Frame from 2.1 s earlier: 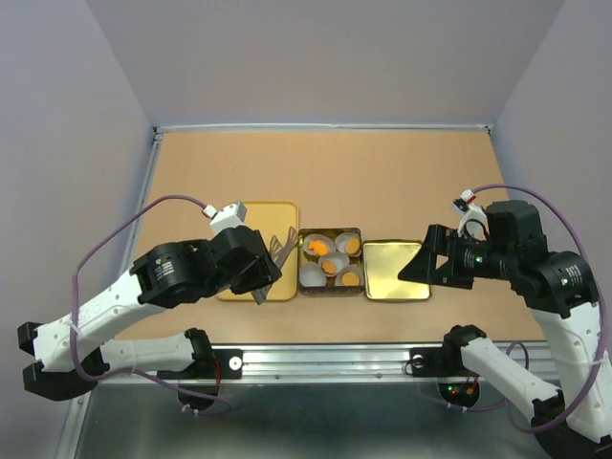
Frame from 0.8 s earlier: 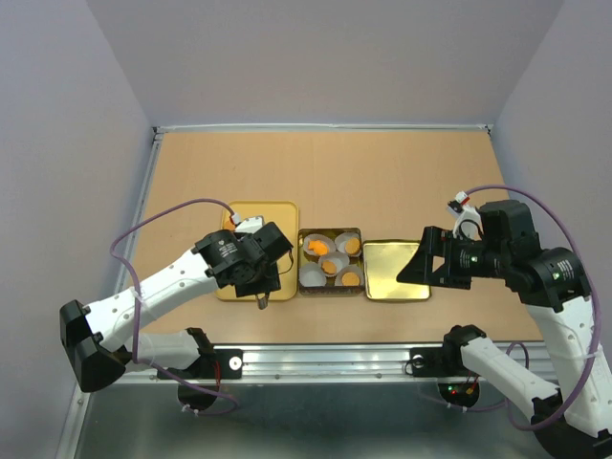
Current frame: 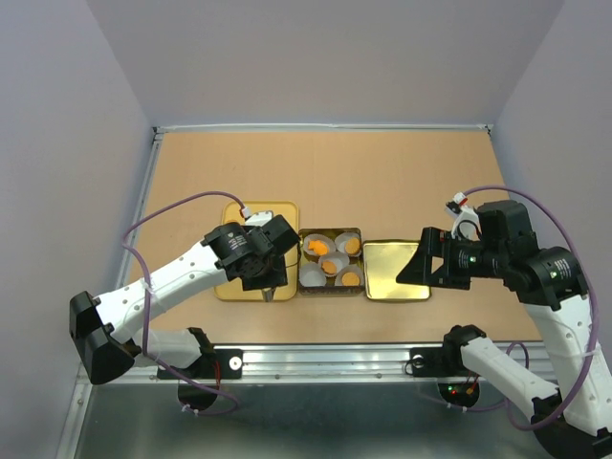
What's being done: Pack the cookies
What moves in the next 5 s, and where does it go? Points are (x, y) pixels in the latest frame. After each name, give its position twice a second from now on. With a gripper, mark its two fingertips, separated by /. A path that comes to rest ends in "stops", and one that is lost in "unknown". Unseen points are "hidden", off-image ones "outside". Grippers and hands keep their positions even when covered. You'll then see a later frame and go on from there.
metal tongs: (266, 271) (265, 275) (273, 263) (291, 266) (298, 277) (299, 281) (293, 278) (287, 259) (272, 212) (190, 184) (186, 194)
robot's left gripper: (262, 286)/(280, 283) (261, 290)/(277, 288) (266, 284)/(280, 282) (288, 274)/(302, 274) (292, 292)/(306, 293) (291, 292)/(307, 294) (287, 291)/(306, 292) (288, 287)/(306, 287) (257, 227)/(279, 222) (179, 205)/(202, 197) (171, 215)/(191, 209)
robot's right gripper: (397, 278)/(423, 281) (397, 278)/(423, 281) (397, 278)/(423, 281) (397, 278)/(424, 281) (398, 278)/(424, 281) (398, 278)/(424, 281) (398, 278)/(425, 281) (399, 279)/(425, 282) (398, 278)/(425, 282) (394, 270)/(424, 273) (382, 256)/(414, 258)

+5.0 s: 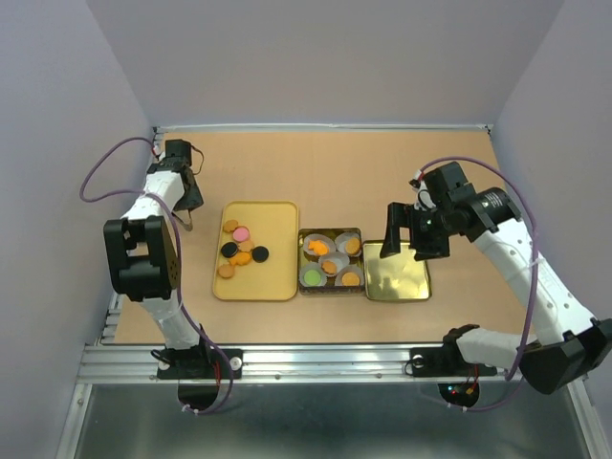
Santa tin lid with gold underside: (397, 271) (397, 271) (397, 271) (397, 271) (397, 271) (397, 271) (398, 268) (402, 264) (409, 243) (397, 200) (373, 163)
robot's left gripper: (171, 215)/(191, 209) (180, 219)/(200, 214) (179, 218)/(205, 210) (184, 196)/(212, 185) (195, 207)/(223, 197) (212, 206)/(239, 199) (215, 209)/(242, 201) (216, 209)/(243, 201) (217, 211)/(244, 203) (240, 198)/(264, 189) (303, 203)/(316, 192)
robot's right gripper: (382, 256)/(414, 258) (381, 241)/(414, 244) (384, 251)/(417, 256) (382, 219)/(407, 240) (382, 221)/(401, 245) (387, 237)/(398, 251) (388, 236)/(394, 244) (385, 239)/(386, 240) (390, 225)/(390, 225) (391, 175)/(391, 175) (387, 142)/(387, 142)

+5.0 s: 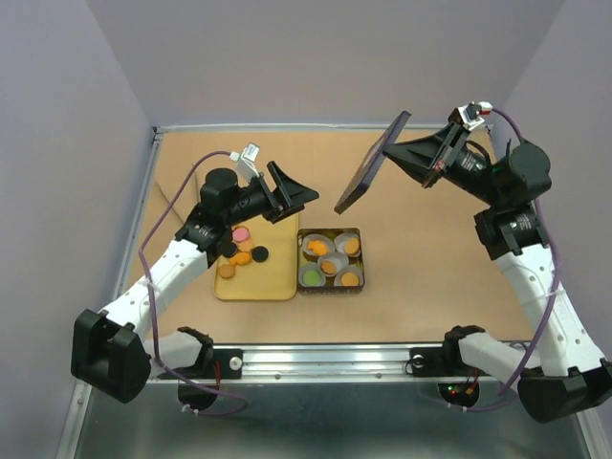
Santa tin lid with gold underside: (373, 163) (386, 172) (383, 176) (385, 179) (384, 180) (386, 182) (385, 183) (376, 181) (357, 187) (344, 204) (337, 227)
robot's left gripper: (303, 203)/(316, 192) (315, 204)/(319, 190) (314, 193)/(309, 178) (328, 182)/(320, 168) (349, 173)/(340, 162) (352, 176)/(343, 166) (354, 182)/(348, 170) (354, 168)/(349, 163) (327, 173)/(325, 172) (320, 187)/(319, 186) (315, 220)/(315, 218)
robot's right gripper: (387, 142)/(387, 142) (425, 160)/(425, 160) (424, 166)/(424, 166) (424, 169)/(424, 169) (421, 172)/(421, 172) (422, 171)/(422, 171) (425, 174)/(425, 174) (420, 180)/(420, 180) (421, 186)/(395, 194) (386, 196)/(382, 202) (371, 220)/(371, 223)

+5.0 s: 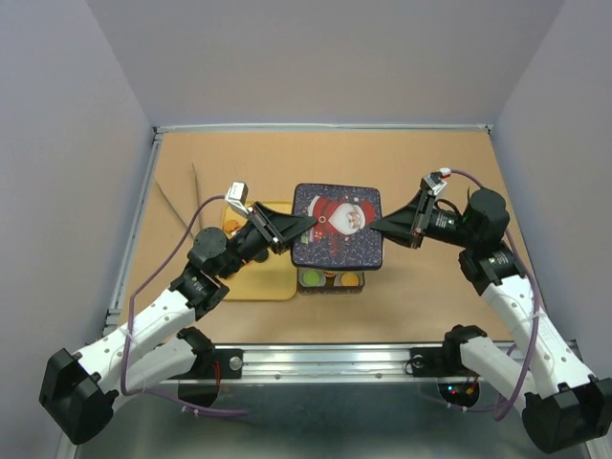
Santa tin lid with gold underside: (337, 227) (335, 249) (335, 261) (333, 258) (333, 258) (331, 260) (329, 261) (328, 261) (333, 254) stops
robot's left gripper: (315, 220)/(315, 219) (314, 257)/(320, 249) (313, 268)/(322, 261) (311, 260)/(322, 255) (308, 261)/(321, 256) (300, 256)/(319, 251) (289, 257)/(308, 252) (291, 256)/(309, 251) (297, 245)/(315, 240) (300, 245)/(317, 239) (302, 243)/(320, 238)
robot's right gripper: (371, 220)/(371, 223) (363, 243)/(364, 246) (361, 260)/(363, 263) (359, 257)/(361, 260) (358, 258)/(361, 262) (357, 256)/(361, 261) (356, 250)/(361, 255) (356, 248)/(361, 253) (358, 240)/(363, 246) (361, 242)/(368, 248) (363, 243)/(369, 248)

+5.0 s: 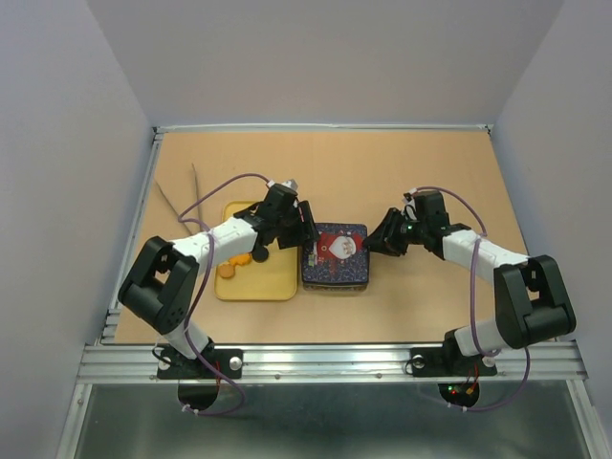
Santa tin lid with gold underside: (335, 254) (333, 254) (332, 253) (341, 254) (341, 251) (342, 249) (342, 249) (337, 241) (334, 236) stops
square cookie tin with paper cups: (335, 258) (333, 258) (332, 258) (340, 256) (341, 252) (342, 251) (342, 251) (337, 245) (333, 241) stops
robot's left gripper: (302, 243)/(320, 238) (301, 245)/(319, 240) (301, 241)/(320, 236) (310, 244)/(329, 240) (310, 240)/(331, 236) (310, 230)/(330, 226) (305, 228)/(326, 223) (302, 220)/(322, 216) (302, 215)/(321, 211) (302, 213)/(321, 209) (296, 204)/(317, 199)
robot's right gripper: (362, 243)/(369, 248) (364, 245)/(367, 248) (365, 246)/(368, 248) (362, 244)/(373, 252) (362, 238)/(373, 246) (365, 221)/(376, 229) (365, 223)/(376, 230) (362, 216)/(372, 223) (362, 214)/(370, 220) stops

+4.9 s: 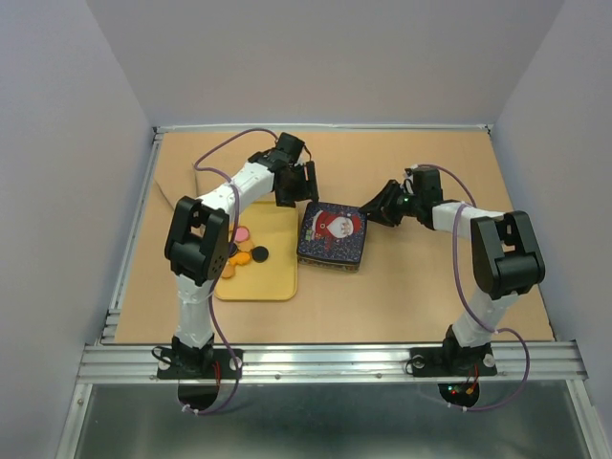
robot's left gripper: (296, 206)/(317, 201) (292, 199)/(314, 194) (273, 192)/(296, 185) (269, 219)/(291, 214) (264, 215)/(286, 210) (252, 219)/(274, 213) (245, 214)/(270, 208) (208, 186)/(239, 174) (173, 214)/(204, 198) (175, 232)/(204, 217) (176, 202)/(205, 193)
robot's right gripper: (363, 211)/(369, 218) (364, 201)/(383, 216) (371, 176)/(371, 176) (368, 199)/(368, 199) (365, 213)/(365, 213) (365, 216)/(365, 216) (348, 171)/(380, 175) (399, 201)/(429, 206) (428, 214)/(456, 220) (411, 218)/(440, 225) (413, 217)/(441, 227)

